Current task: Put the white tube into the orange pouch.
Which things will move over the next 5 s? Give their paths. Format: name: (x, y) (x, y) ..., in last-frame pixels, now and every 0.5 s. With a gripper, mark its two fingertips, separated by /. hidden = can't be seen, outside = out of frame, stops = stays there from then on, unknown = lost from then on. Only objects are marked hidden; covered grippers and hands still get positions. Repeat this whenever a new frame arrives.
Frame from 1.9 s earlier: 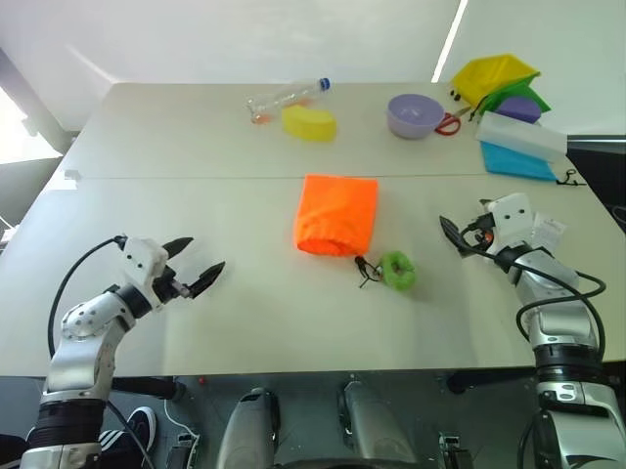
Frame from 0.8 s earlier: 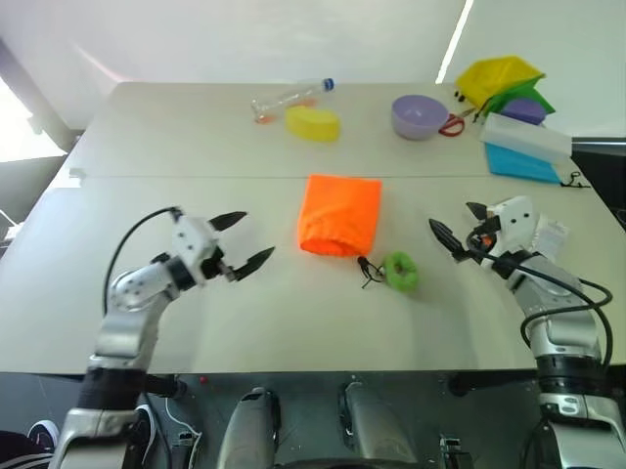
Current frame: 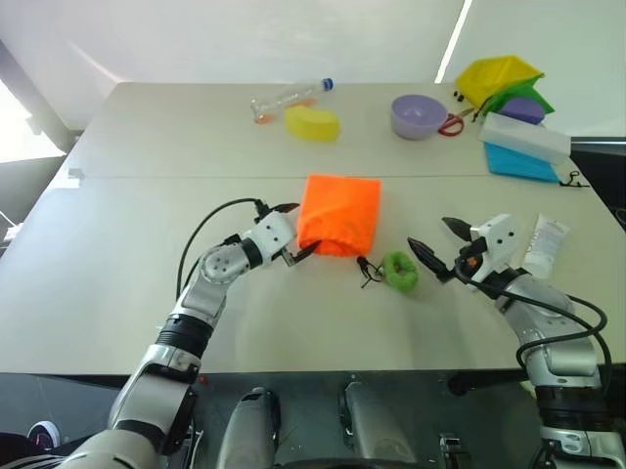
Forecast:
orange drawstring pouch: (339, 215) (338, 216) (329, 221) stops
white tube: (545, 245) (545, 245) (543, 245) (546, 246) (549, 247) (549, 246) (550, 245) (431, 259) (369, 294) (348, 273) (359, 277)
left gripper: (300, 204)/(322, 240) (308, 230)/(311, 236) (295, 245)/(299, 251) (302, 248)/(307, 254) (302, 240)/(307, 247) (300, 241)/(305, 249) (298, 242)/(303, 250) (299, 242)/(304, 250) (301, 241)/(306, 249) (304, 243)/(309, 248) (305, 243)/(311, 248)
right gripper: (407, 237)/(441, 218) (408, 235)/(443, 215) (409, 236)/(445, 216) (435, 240)/(475, 224) (514, 248)/(566, 248) (523, 252)/(563, 250) (533, 256)/(560, 251) (434, 284)/(459, 268) (378, 321)/(397, 298) (352, 295)/(372, 275) (367, 301)/(387, 280)

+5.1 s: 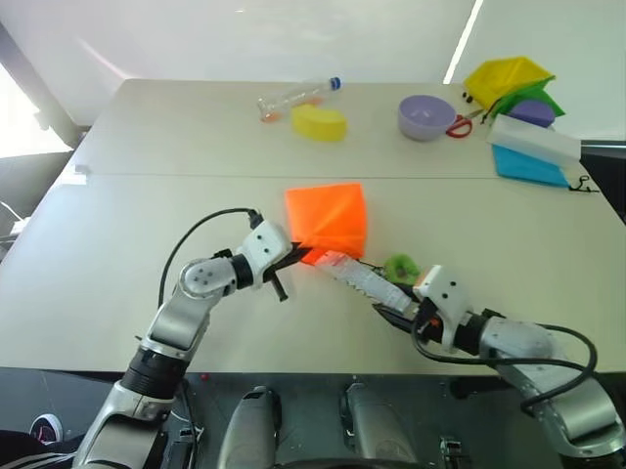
white tube: (363, 279) (380, 282) (365, 274) (346, 262) (336, 252) (333, 246) (330, 239) (329, 236) (327, 233) stops
right gripper: (372, 305)/(391, 283) (390, 308)/(409, 286) (372, 298)/(391, 276) (351, 285)/(368, 261) (340, 275)/(357, 253) (335, 268)/(355, 250) (331, 261)/(354, 248) (325, 259)/(349, 246) (318, 257)/(341, 243) (311, 262)/(345, 237) (334, 271)/(356, 247)

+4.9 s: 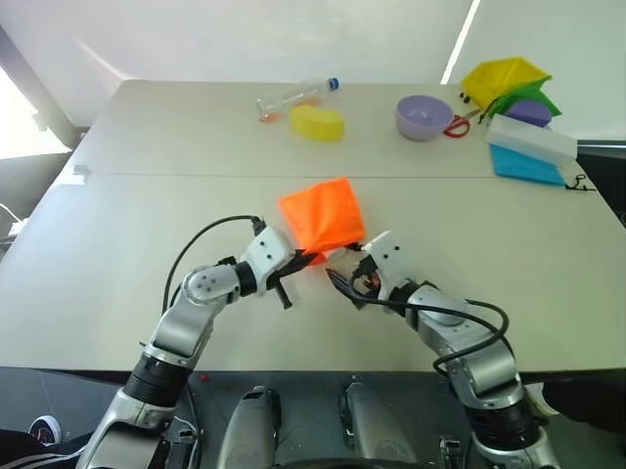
orange drawstring pouch: (324, 218) (322, 221) (323, 221) (323, 221) (321, 224) (325, 230) (327, 232) stops
green fuzzy pull ring: hidden (392, 274) (393, 266) (412, 252) (433, 257) (442, 257) (434, 251) (428, 246) (426, 245) (429, 250) (434, 250)
left gripper: (309, 249)/(319, 254) (300, 256)/(308, 260) (301, 253)/(309, 258) (301, 254)/(308, 259) (302, 260)/(309, 264) (306, 259)/(315, 280) (342, 234)/(351, 260) (346, 230)/(348, 254) (362, 215)/(364, 238) (380, 240)/(380, 263) (379, 250)/(378, 274)
right gripper: (325, 269)/(346, 245) (369, 280)/(396, 253) (378, 276)/(392, 265) (401, 262)/(410, 253) (424, 269)/(433, 259) (433, 269)/(441, 259) (426, 264)/(434, 254) (420, 259)/(429, 250) (418, 257)/(427, 248) (422, 262)/(430, 253) (426, 263)/(435, 253)

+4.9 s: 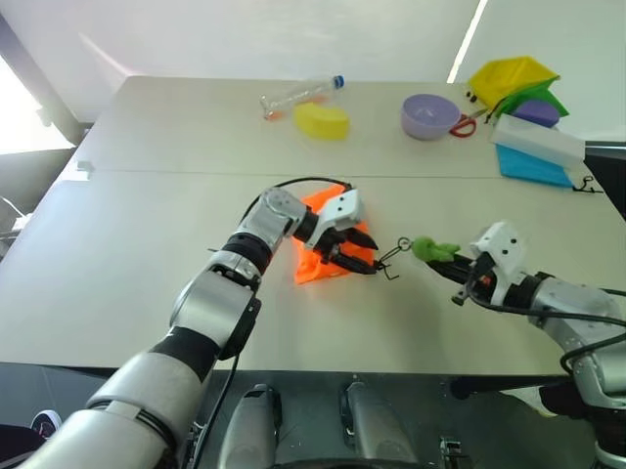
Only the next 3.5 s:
green fuzzy pull ring: (434, 250) (435, 249) (435, 249) (446, 240) (457, 230) (464, 226) (437, 263) (422, 269)
left gripper: (379, 249)/(377, 273) (382, 254)/(381, 278) (379, 262)/(379, 269) (363, 261)/(363, 269) (347, 261)/(346, 269) (338, 261)/(335, 269) (353, 239)/(346, 270) (291, 193)/(302, 224)
right gripper: (426, 263)/(435, 253) (426, 262)/(435, 252) (426, 262)/(435, 252) (439, 251)/(448, 242) (451, 241)/(460, 233) (459, 235)/(468, 228) (428, 263)/(451, 237) (415, 256)/(444, 225)

